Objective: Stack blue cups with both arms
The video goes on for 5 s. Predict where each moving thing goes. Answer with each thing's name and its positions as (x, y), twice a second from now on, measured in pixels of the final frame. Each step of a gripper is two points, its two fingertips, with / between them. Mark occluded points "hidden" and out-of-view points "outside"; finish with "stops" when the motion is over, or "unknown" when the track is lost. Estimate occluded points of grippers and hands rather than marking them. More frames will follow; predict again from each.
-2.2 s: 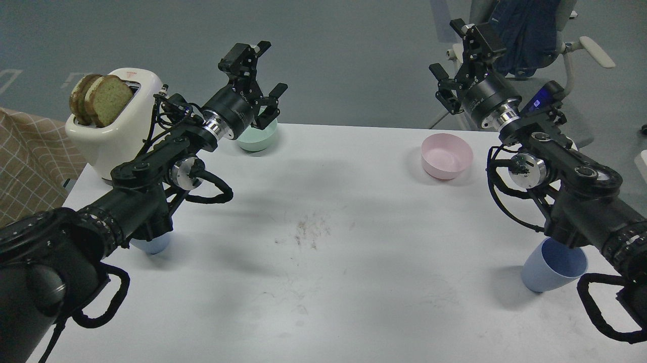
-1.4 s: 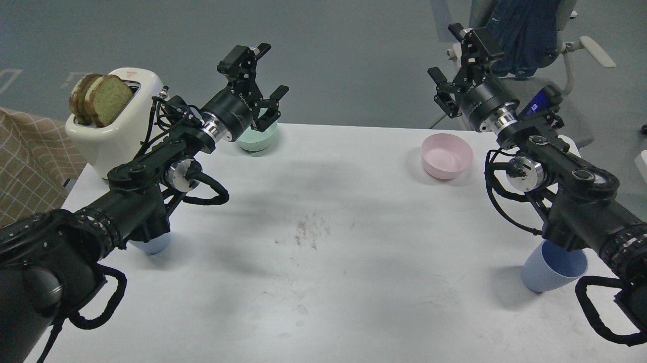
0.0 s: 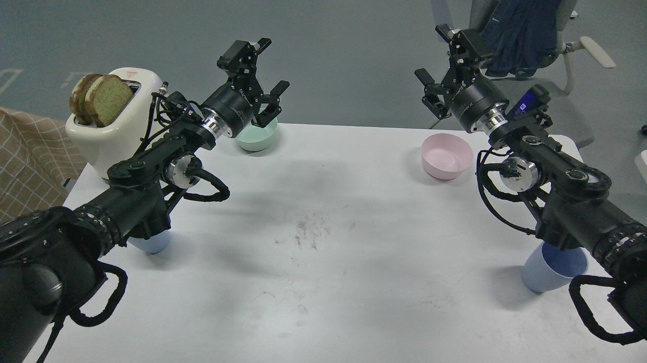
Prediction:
blue cup: (142, 226) (142, 226) (142, 226) (142, 226) (142, 225) (144, 225) (148, 210) (226, 208) (308, 213) (332, 222) (337, 227)
robot's left gripper: (267, 42)/(285, 81) (264, 20)/(277, 62) (172, 95)/(147, 99) (105, 195)/(69, 183) (131, 215)/(104, 204) (128, 216)/(128, 216) (128, 202)/(128, 202) (238, 145)/(238, 145) (322, 182)/(322, 182) (334, 206)/(334, 206) (339, 222)/(329, 187)
robot's right gripper: (440, 26)/(419, 67) (441, 25)/(420, 66) (443, 23)/(421, 64) (441, 23)/(420, 65) (440, 25)/(419, 66) (441, 27)/(420, 68) (442, 23)/(420, 64) outside outside outside outside

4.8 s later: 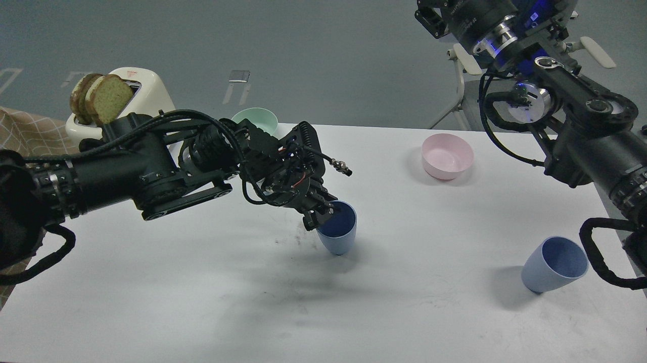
blue cup: (554, 265) (554, 265) (554, 265) (554, 265) (554, 265) (553, 263) (557, 250) (526, 144) (401, 151) (352, 187) (344, 198)
robot's left gripper: (338, 220)/(332, 198) (355, 171)/(338, 136) (318, 29)/(296, 44) (339, 51)/(318, 68) (347, 61)/(326, 77) (345, 62)/(324, 78) (345, 61)/(324, 77) (344, 61)/(323, 77) (333, 56)/(312, 73) stops
robot's right gripper: outside outside (535, 56)/(546, 82) (615, 187)/outside (589, 237)/(622, 242) (577, 257)/(586, 258) (578, 253)/(578, 253) (557, 135)/(557, 135) (411, 131)/(411, 131) (360, 167)/(360, 167) (352, 180)/(352, 180)

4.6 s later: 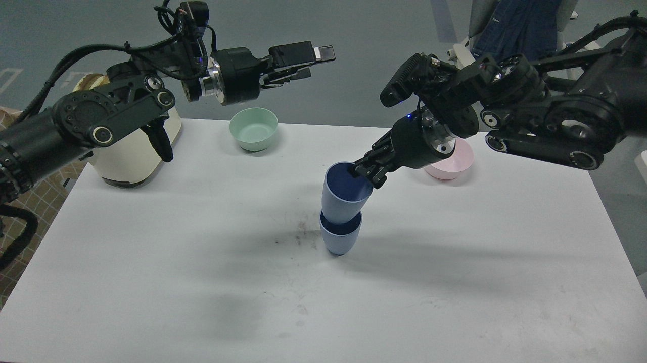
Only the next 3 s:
blue cup: (346, 193) (344, 200) (342, 207) (341, 213) stops
robot's left gripper: (332, 54)/(310, 71) (331, 52)/(310, 68) (332, 51)/(310, 68) (328, 48)/(306, 65) (322, 45)/(301, 64) (278, 16)/(278, 55) (244, 54)/(260, 92)
robot's right gripper: (354, 173)/(354, 173) (353, 180)/(353, 180) (348, 188)/(360, 172) (378, 124)/(397, 109) (502, 32)/(521, 47) outside/(490, 35) (444, 43)/(418, 80)

